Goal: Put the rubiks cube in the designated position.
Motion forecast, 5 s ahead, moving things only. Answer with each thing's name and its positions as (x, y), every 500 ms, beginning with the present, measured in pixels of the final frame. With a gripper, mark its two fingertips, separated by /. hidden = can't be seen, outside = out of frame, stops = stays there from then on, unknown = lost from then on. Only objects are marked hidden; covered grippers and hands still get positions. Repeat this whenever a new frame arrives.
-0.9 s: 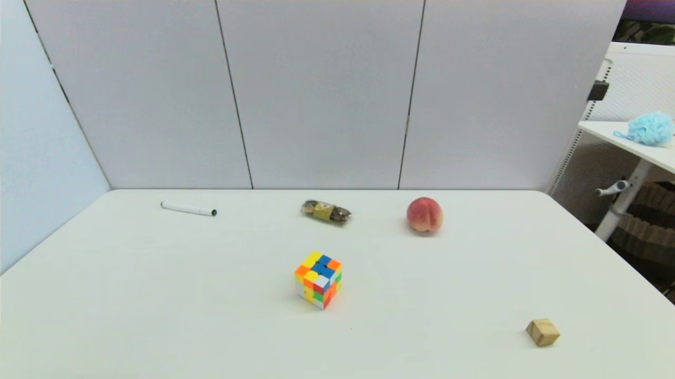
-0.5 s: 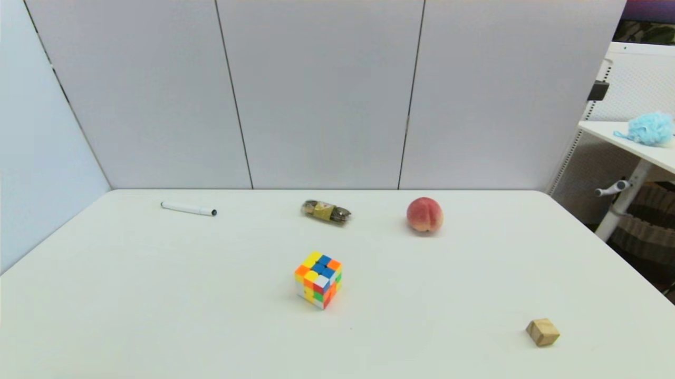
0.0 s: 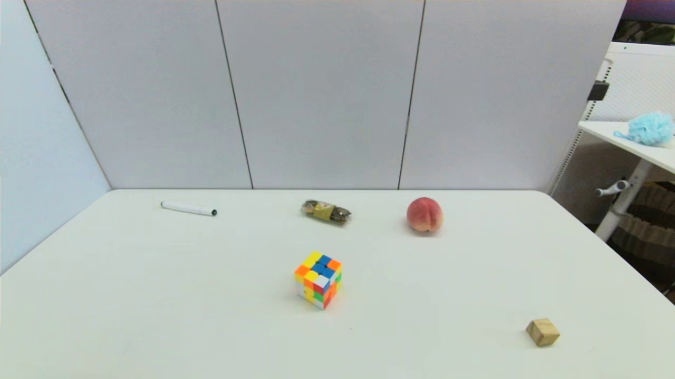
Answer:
multicolored Rubik's cube: (319, 280) (319, 280) (319, 280) (319, 280) (319, 280) (319, 280) (319, 280) (319, 280) (319, 280) (321, 278) (323, 260)
robot's right gripper: outside outside outside (518, 149)/(539, 92) (318, 285)/(355, 217) (287, 286)/(323, 237) (301, 278)/(334, 239) (302, 284)/(334, 245) (299, 292)/(333, 253) (301, 292)/(329, 263) (304, 280)/(325, 260)

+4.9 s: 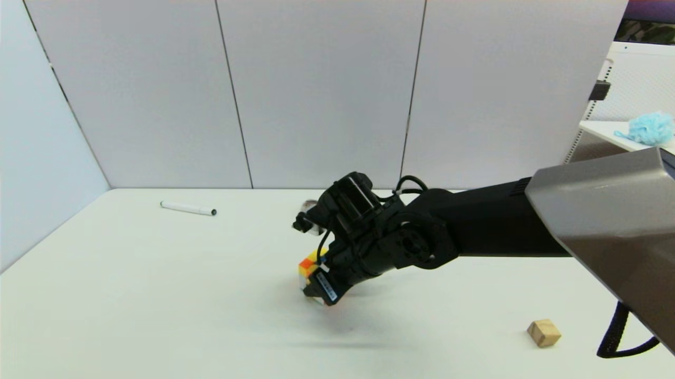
multicolored Rubik's cube: (322, 277) (337, 215) (470, 189) (493, 223) (515, 256) (518, 275) (513, 280) stops
robot's right gripper: (306, 288)/(326, 267) (313, 223)/(338, 207) (448, 200)/(470, 186) (518, 269)/(538, 254) (513, 280)/(533, 267) (504, 280)/(525, 266) (499, 261)/(529, 243) (566, 169)/(611, 143) (669, 343)/outside outside outside

